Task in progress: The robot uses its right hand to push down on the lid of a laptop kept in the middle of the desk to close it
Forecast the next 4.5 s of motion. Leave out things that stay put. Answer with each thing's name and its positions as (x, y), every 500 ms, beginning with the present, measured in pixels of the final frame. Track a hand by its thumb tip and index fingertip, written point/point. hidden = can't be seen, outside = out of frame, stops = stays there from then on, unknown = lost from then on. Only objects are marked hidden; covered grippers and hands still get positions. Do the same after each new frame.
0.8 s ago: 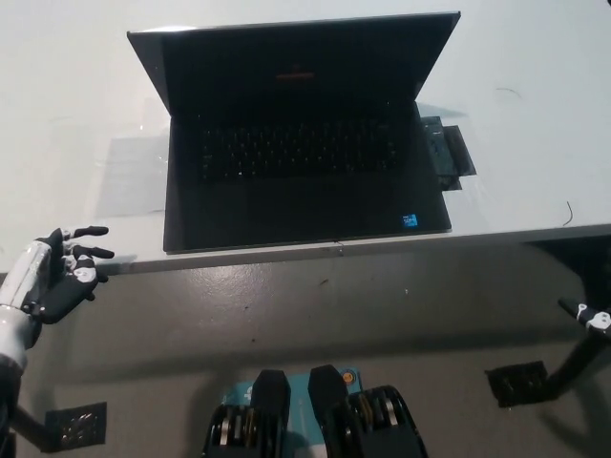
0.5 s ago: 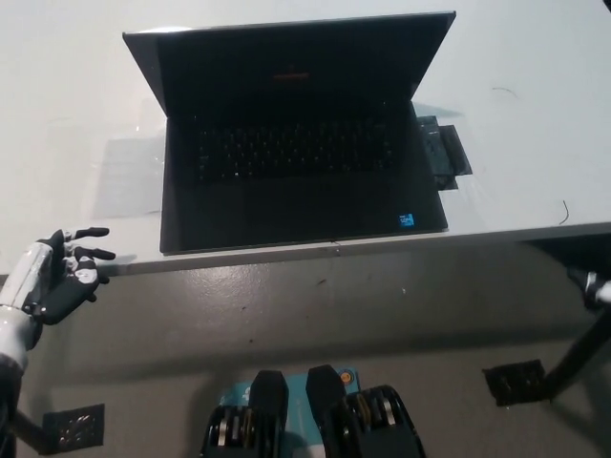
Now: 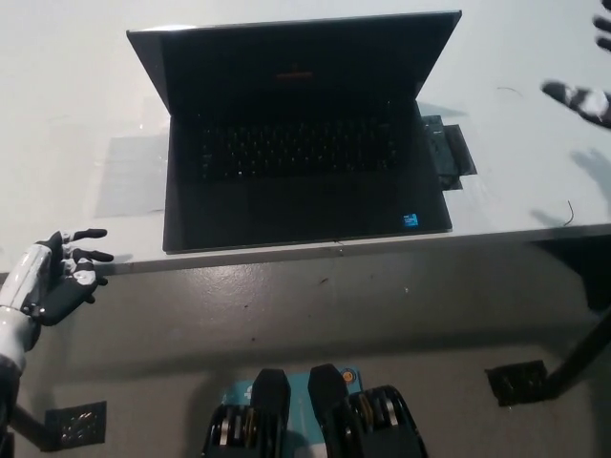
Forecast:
gray Dell laptop: (297, 134) (297, 134) (297, 134) (297, 134) (298, 139) (301, 155) (300, 169) stops
left robot hand: (83, 260)/(106, 233) (84, 262)/(108, 236) (98, 265)/(122, 240) (110, 258)/(135, 233) (115, 253)/(139, 227) (117, 246)/(142, 220) (121, 231)/(145, 205) (122, 215)/(147, 188) (121, 210)/(146, 183) (115, 214)/(141, 189)
right robot hand: (543, 87)/(605, 0) (439, 14)/(487, 0) (314, 0)/(358, 0) (290, 35)/(334, 0) (303, 63)/(347, 0) (318, 84)/(369, 0) (329, 143)/(383, 61) (361, 190)/(414, 136) (387, 199)/(442, 164) (447, 193)/(506, 144)

